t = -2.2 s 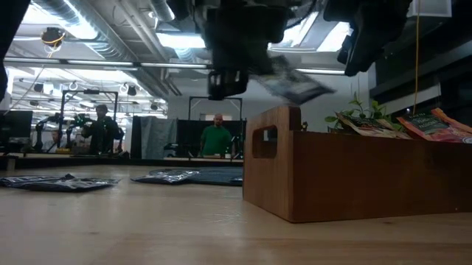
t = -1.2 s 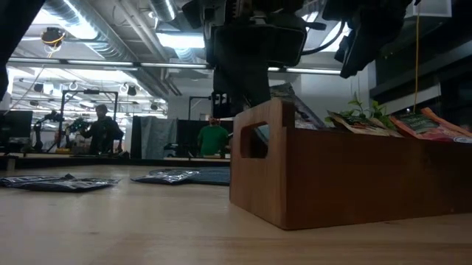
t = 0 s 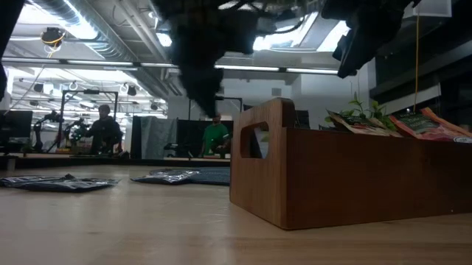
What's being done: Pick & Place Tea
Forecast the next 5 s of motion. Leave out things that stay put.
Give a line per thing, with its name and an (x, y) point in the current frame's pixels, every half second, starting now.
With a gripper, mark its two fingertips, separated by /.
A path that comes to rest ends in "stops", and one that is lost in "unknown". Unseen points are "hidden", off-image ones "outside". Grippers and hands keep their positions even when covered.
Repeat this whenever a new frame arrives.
dark tea packet: (166, 177) (166, 177) (176, 177) (203, 178) (215, 178) (218, 177) (219, 174) (223, 169) (238, 132) (232, 123) (225, 122)
round grey placemat: (224, 175) (224, 175) (226, 175) (230, 175) (233, 175) stops
robot's left gripper: (216, 114)/(215, 108) (166, 139)/(168, 135) (148, 179)/(150, 179) (178, 188)/(181, 187) (184, 191)/(186, 190) (191, 187)/(192, 187) (191, 187)/(193, 186) (203, 148)/(204, 147) (208, 112)/(213, 107) (218, 108)/(225, 97) (221, 107)/(226, 97)
robot's right gripper: (348, 70)/(343, 77) (304, 91)/(302, 97) (248, 113)/(249, 120) (245, 136)/(247, 144) (246, 158)/(249, 166) (232, 168)/(236, 178) (223, 160)/(224, 162) (233, 162)/(233, 163) (244, 119)/(244, 119) (243, 115)/(243, 115) (234, 107)/(234, 107)

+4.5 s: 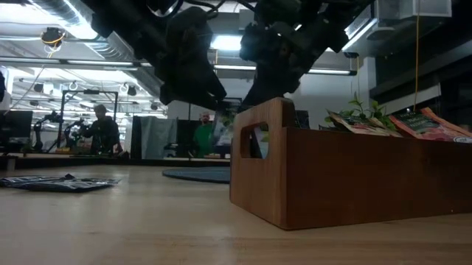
dark tea packet: (232, 123) (225, 122) (218, 120) (210, 112) (236, 31) (287, 40) (292, 82) (285, 99) (288, 142) (289, 152) (289, 152)
robot's left gripper: (218, 108)/(225, 97) (221, 107)/(226, 97) (223, 101)/(223, 100) (215, 93)/(215, 93) (225, 33)/(225, 33) (266, 21)/(266, 21) (278, 65)/(278, 64) (272, 73)/(272, 72) (263, 102)/(272, 94) (239, 139)/(244, 138) (234, 190)/(236, 190)
robot's right gripper: (243, 115)/(243, 115) (234, 107)/(234, 107) (231, 102)/(231, 103) (251, 68)/(248, 79) (306, 51)/(304, 59) (321, 53)/(322, 57) (336, 66)/(338, 68) (343, 92)/(345, 93) (331, 89)/(333, 91) (315, 76)/(315, 80) (299, 115)/(300, 118)

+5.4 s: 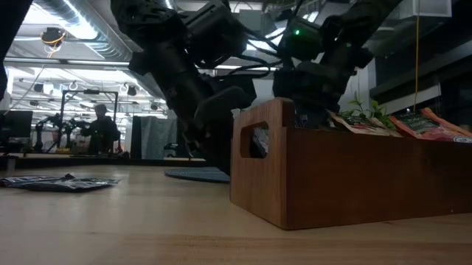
dark tea packet: hidden hidden hidden hidden (287, 105) (292, 66) (287, 55) (285, 48) (276, 34) (281, 36) (276, 32)
robot's left gripper: (232, 194)/(233, 194) (233, 194)/(235, 194) (241, 189)/(242, 189) (241, 177)/(243, 177) (257, 105)/(257, 103) (266, 46)/(266, 42) (263, 67)/(264, 62) (262, 70)/(263, 54) (274, 31)/(272, 14) (269, 59)/(270, 45) (271, 49)/(272, 34)
robot's right gripper: (294, 149)/(295, 154) (282, 168)/(285, 180) (270, 162)/(273, 172) (272, 156)/(272, 157) (301, 101)/(301, 101) (297, 63)/(297, 63) (295, 53)/(295, 53) (292, 45)/(292, 45) (282, 28)/(282, 27) (289, 31)/(288, 31) (283, 27)/(283, 26)

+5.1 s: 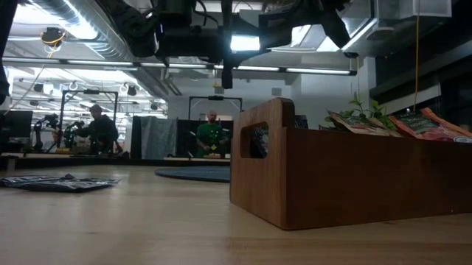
dark tea packet: (276, 31) (274, 29) (274, 28) (273, 53) (279, 47) (282, 33) (289, 45) (293, 53) (292, 52) (288, 59) (289, 67)
robot's left gripper: (271, 49)/(272, 34) (272, 40)/(272, 40) (273, 39)/(273, 39) (274, 45)/(274, 45) (278, 38)/(278, 38) (281, 20)/(281, 20) (281, 25)/(281, 25) (284, 44)/(284, 39) (283, 42)/(284, 38) (280, 47)/(280, 46) (275, 26)/(275, 26)
robot's right gripper: (283, 27)/(283, 26) (282, 30)/(281, 27) (283, 35)/(282, 27) (291, 39)/(288, 45) (306, 54)/(307, 61) (289, 42)/(291, 50) (296, 54)/(296, 54) (305, 63)/(305, 63) (304, 63)/(304, 63) (307, 69)/(306, 72) (345, 64)/(339, 78)

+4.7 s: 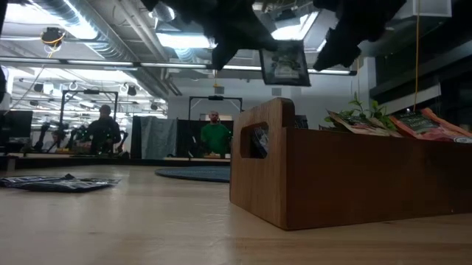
dark tea packet: (285, 63) (292, 69) (296, 77) (285, 86) (286, 109) (289, 135) (291, 153) stops
dark tea packet: (69, 184) (69, 184) (69, 184) (69, 184) (69, 184) (69, 184) (69, 184) (69, 184) (68, 184) (65, 183) (149, 182)
robot's left gripper: (276, 49)/(276, 49) (273, 11)/(273, 11) (281, 50)/(281, 50) (271, 57)/(271, 57) (273, 95)/(274, 94) (270, 98)/(274, 93) (246, 101)/(254, 90) (137, 146)/(138, 143) (37, 167)/(36, 168) (34, 195)/(34, 195) (128, 192)/(128, 192)
robot's right gripper: (318, 62)/(315, 70) (346, 79)/(342, 89) (330, 86)/(331, 92) (332, 104)/(335, 108) (325, 99)/(327, 104) (325, 100)/(327, 104) (316, 91)/(318, 96) (278, 68)/(277, 77) (263, 68)/(261, 78) (257, 89)/(255, 101) (260, 89)/(258, 103)

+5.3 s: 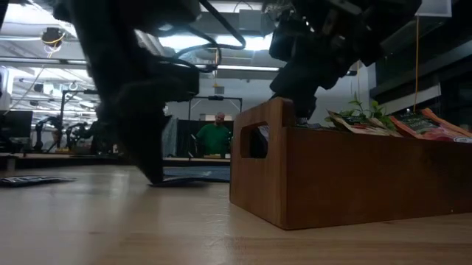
dark tea packet: (188, 181) (223, 180) (234, 178) (239, 176) (239, 168) (234, 162) (235, 134) (231, 112) (225, 104) (222, 92) (222, 91)
robot's left gripper: (152, 187)/(152, 187) (193, 192)/(193, 192) (211, 183)/(211, 183) (218, 179)/(218, 179) (228, 169)/(228, 169) (234, 145)/(234, 145) (214, 96)/(214, 95) (218, 83)/(218, 82) (213, 96)/(214, 86) (213, 94)/(214, 85) (217, 82)/(217, 82)
robot's right gripper: (273, 91)/(268, 107) (261, 128)/(261, 141) (263, 165)/(266, 176) (251, 153)/(252, 167) (248, 159)/(249, 166) (247, 164)/(247, 164) (250, 120)/(250, 120) (249, 111)/(249, 111) (241, 104)/(241, 104) (234, 90)/(234, 90) (234, 92)/(234, 93)

